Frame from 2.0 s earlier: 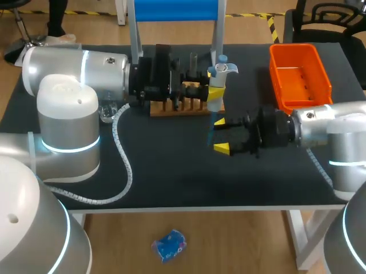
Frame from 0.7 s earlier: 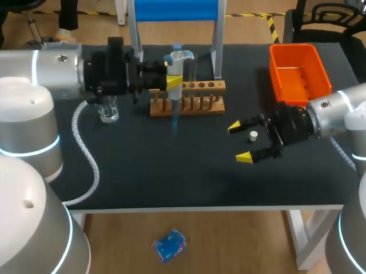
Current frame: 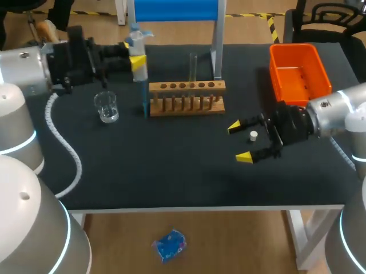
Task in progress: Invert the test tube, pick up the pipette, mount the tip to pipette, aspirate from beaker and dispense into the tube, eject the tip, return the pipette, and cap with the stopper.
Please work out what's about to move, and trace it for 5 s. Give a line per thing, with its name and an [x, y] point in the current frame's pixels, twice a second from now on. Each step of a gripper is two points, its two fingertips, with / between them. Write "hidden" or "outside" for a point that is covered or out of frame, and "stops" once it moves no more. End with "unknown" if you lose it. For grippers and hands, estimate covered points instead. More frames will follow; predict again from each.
white and blue pipette: [139, 64] [104, 49] [101, 49] [99, 48] [98, 48] [98, 48] [98, 48] [98, 48] [98, 48] [98, 49] [99, 51]
robot's left gripper: [142, 49]/[145, 56] [105, 34]/[109, 40] [100, 32]/[104, 38] [97, 34]/[101, 39] stops
robot's right gripper: [234, 158]/[226, 134] [234, 158]/[227, 134] [234, 158]/[226, 134] [234, 158]/[226, 134] [206, 151]/[206, 125] [174, 150]/[178, 125] [162, 148]/[167, 123] [140, 145]/[148, 122] [127, 144]/[137, 122] [121, 142]/[132, 122] [122, 141]/[134, 121]

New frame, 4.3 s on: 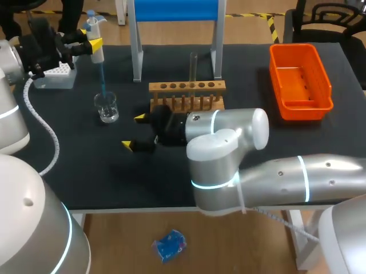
white and blue pipette: [98, 48] [99, 50] [99, 53] [100, 56] [101, 62] [101, 67] [101, 68] stops
robot's left gripper: [97, 34]/[101, 39] [97, 34]/[101, 39] [97, 34]/[102, 40] [101, 42]/[105, 48] [101, 49]/[105, 54] [100, 54]/[104, 58] stops
robot's right gripper: [122, 143]/[133, 122] [121, 141]/[133, 121] [122, 142]/[134, 121] [122, 142]/[134, 122] [122, 142]/[134, 122] [122, 142]/[134, 122] [121, 142]/[134, 122] [121, 142]/[134, 122] [121, 142]/[133, 121] [124, 139]/[136, 116] [129, 125]/[140, 100]

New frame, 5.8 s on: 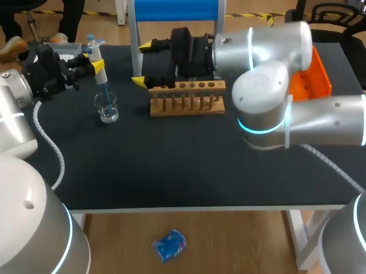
robot's right gripper: [131, 79]/[137, 52] [135, 75]/[135, 50] [132, 57]/[128, 34] [123, 48]/[115, 26] [124, 46]/[114, 26] [111, 35]/[107, 28] [91, 28]/[91, 28] [90, 29]/[90, 29] [86, 31]/[86, 31] [80, 32]/[80, 32] [79, 34]/[79, 34]

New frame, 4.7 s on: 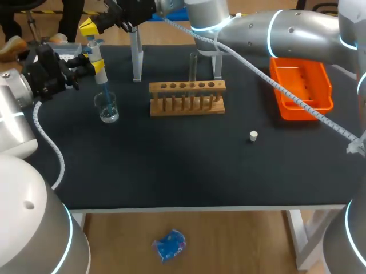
robot's right gripper: [79, 32]/[79, 32] [78, 34]/[78, 34] [80, 36]/[80, 36] [81, 40]/[81, 40] [81, 42]/[81, 42] [80, 40]/[80, 40] [79, 35]/[79, 35] [77, 30]/[77, 29] [107, 27]/[99, 17] [155, 40]/[144, 23] [159, 48]/[152, 28]

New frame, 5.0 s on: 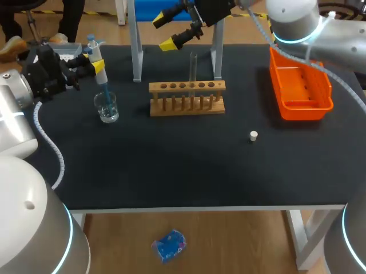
white and blue pipette: [100, 70] [100, 70] [100, 70] [100, 70] [100, 70] [100, 70] [98, 67] [95, 60] [94, 55] [95, 36] [96, 7]
robot's left gripper: [99, 56]/[103, 60] [99, 56]/[103, 60] [99, 56]/[103, 60] [99, 56]/[103, 60] [99, 56]/[103, 60] [99, 56]/[103, 60] [99, 56]/[103, 60] [92, 43]/[96, 47] [92, 41]/[96, 46] [91, 15]/[95, 20] outside
robot's right gripper: [159, 48]/[152, 28] [197, 54]/[195, 35] [210, 69]/[210, 49] [211, 72]/[210, 53] [206, 70]/[204, 52] stops

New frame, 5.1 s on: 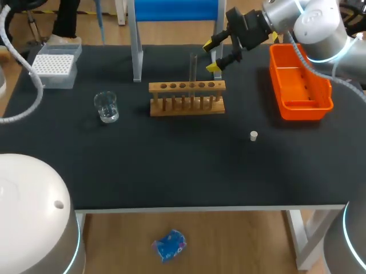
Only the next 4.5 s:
white and blue pipette: [97, 1] [136, 0] [162, 0] [184, 0] [189, 0] stops

